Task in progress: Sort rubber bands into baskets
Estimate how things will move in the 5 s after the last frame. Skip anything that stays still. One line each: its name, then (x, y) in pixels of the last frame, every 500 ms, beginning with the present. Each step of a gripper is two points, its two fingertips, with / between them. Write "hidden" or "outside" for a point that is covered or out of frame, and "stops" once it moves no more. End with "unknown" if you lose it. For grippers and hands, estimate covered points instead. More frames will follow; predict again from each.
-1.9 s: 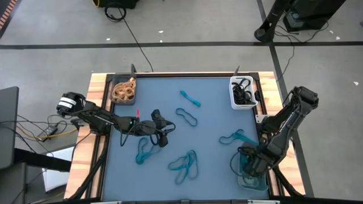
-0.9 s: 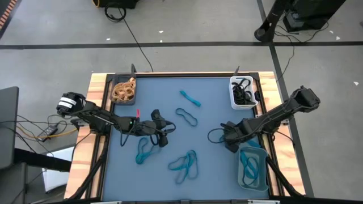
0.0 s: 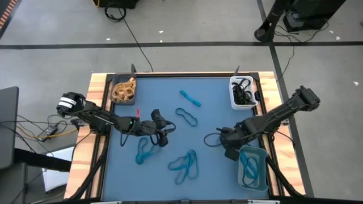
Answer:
wide teal rubber band: (244, 147) (247, 156) (248, 164) (248, 167) stops
robot's right gripper: (232, 146)/(232, 146) (239, 145)/(239, 145) (253, 157)/(253, 156) (255, 163)/(256, 160) (236, 143)/(240, 137) (226, 141)/(227, 135) (226, 142)/(227, 139) (222, 142)/(222, 139) (221, 144)/(222, 138) (225, 143)/(225, 143) (224, 151)/(224, 151)

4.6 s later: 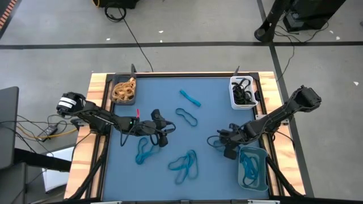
thin teal rubber band: (226, 146) (227, 152) (237, 151) (247, 158) (249, 163) stops
robot's left gripper: (173, 124)/(175, 129) (172, 124)/(174, 129) (172, 124)/(174, 129) (172, 124)/(174, 129) (172, 124)/(174, 129) (175, 118)/(177, 123) (177, 97)/(179, 102) (184, 92)/(185, 96) (184, 90)/(184, 95) (180, 92)/(180, 92) (185, 100)/(185, 100)
robot's right gripper: (225, 144)/(225, 144) (226, 151)/(226, 151) (242, 147)/(242, 147) (254, 155)/(254, 155) (260, 162)/(260, 161) (251, 159)/(253, 153) (234, 143)/(236, 136) (231, 140)/(233, 135) (231, 146)/(233, 140) (229, 146)/(231, 142) (220, 137)/(222, 133)

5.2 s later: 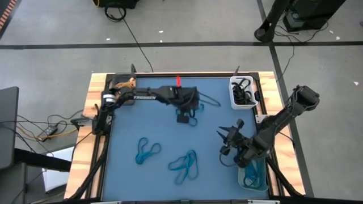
short teal rubber band: (196, 107) (202, 127) (206, 138) (210, 142) (224, 149) (240, 157) (249, 172) (250, 175) stops
dark teal rubber band: (187, 117) (187, 117) (187, 117) (187, 117) hidden (187, 117) (187, 117) (187, 117) (192, 120) (202, 129) (214, 142)
robot's left gripper: (190, 107)/(190, 107) (197, 129)/(197, 129) (198, 131)/(198, 131) (189, 123)/(188, 125) (190, 113)/(189, 117) (186, 108)/(186, 112) (184, 107)/(184, 110) (183, 108)/(183, 109) (187, 109)/(187, 109) (203, 123)/(203, 123) (210, 134)/(210, 134)
robot's right gripper: (217, 131)/(220, 127) (204, 137)/(205, 129) (200, 137)/(201, 133) (205, 135)/(205, 135) (223, 145)/(223, 145) (245, 158)/(245, 158) (255, 173)/(255, 173) (255, 175)/(255, 174) (252, 170)/(253, 163) (227, 146)/(230, 139) (214, 144)/(218, 135)

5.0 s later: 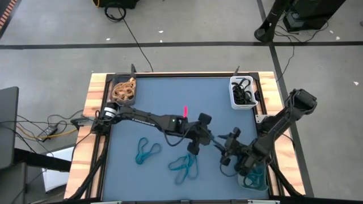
dark teal rubber band: (214, 142) (212, 144) (218, 146) (232, 152) (249, 163) (248, 170) (249, 172) stops
teal rubber band: (149, 153) (149, 153) (149, 153) (149, 153) (149, 153) (149, 153) (149, 153) (149, 153) hidden (181, 160) (195, 159)
robot's left gripper: (210, 134)/(210, 134) (210, 136)/(210, 136) (201, 135)/(201, 136) (191, 139)/(191, 140) (184, 141)/(184, 141) (174, 147)/(174, 148) (158, 145)/(159, 147) (151, 150)/(153, 154) (144, 150)/(147, 156) (160, 155)/(160, 156) (194, 162)/(194, 163)
robot's right gripper: (214, 144)/(218, 135) (208, 140)/(210, 136) (214, 144)/(214, 144) (234, 154)/(234, 154) (252, 171)/(252, 171) (251, 179)/(251, 177) (249, 166)/(250, 160) (243, 173)/(242, 167) (242, 179)/(241, 173) (237, 175)/(236, 170) (215, 172)/(215, 163)

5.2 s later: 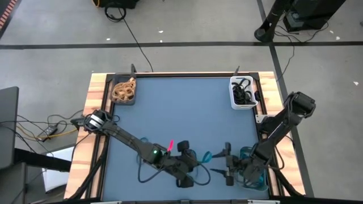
teal rubber band: (204, 159) (203, 160) (207, 161) (221, 165) (235, 164) (245, 165) (249, 168) stops
robot's left gripper: (200, 163)/(200, 163) (200, 165)/(200, 166) (200, 165)/(200, 166) (186, 154)/(188, 160) (161, 145)/(164, 150) (158, 147)/(161, 152) (151, 142)/(154, 147) (154, 141)/(156, 146) (154, 138)/(158, 144) (151, 131)/(155, 138) (143, 140)/(148, 145)
robot's right gripper: (210, 169)/(210, 157) (207, 162)/(207, 150) (206, 156)/(206, 153) (220, 158)/(220, 157) (242, 160)/(242, 160) (250, 170)/(250, 169) (260, 172)/(259, 172) (255, 171)/(255, 170) (252, 164)/(252, 158) (241, 158)/(241, 148) (231, 166)/(230, 155)

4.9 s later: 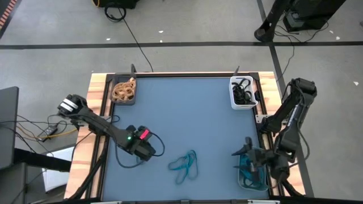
teal rubber band: (142, 150) (142, 150) (159, 156) (177, 162) (191, 163) (196, 162) (209, 161) (228, 160) (244, 164) (245, 167) (246, 169)
robot's left gripper: (144, 138)/(148, 143) (143, 143)/(147, 147) (161, 148)/(161, 148) (183, 155)/(183, 155) (197, 163)/(197, 163) (199, 166)/(199, 167) (199, 166)/(199, 167) (200, 158)/(200, 162) (199, 154)/(199, 160) stops
robot's right gripper: (234, 166)/(232, 155) (224, 164)/(223, 154) (212, 163)/(212, 158) (202, 163)/(203, 156) (197, 161)/(197, 151) (198, 156)/(198, 155) (206, 150)/(206, 150) (225, 146)/(225, 146) (237, 158)/(237, 157) (248, 169)/(247, 169) (254, 172)/(254, 172)

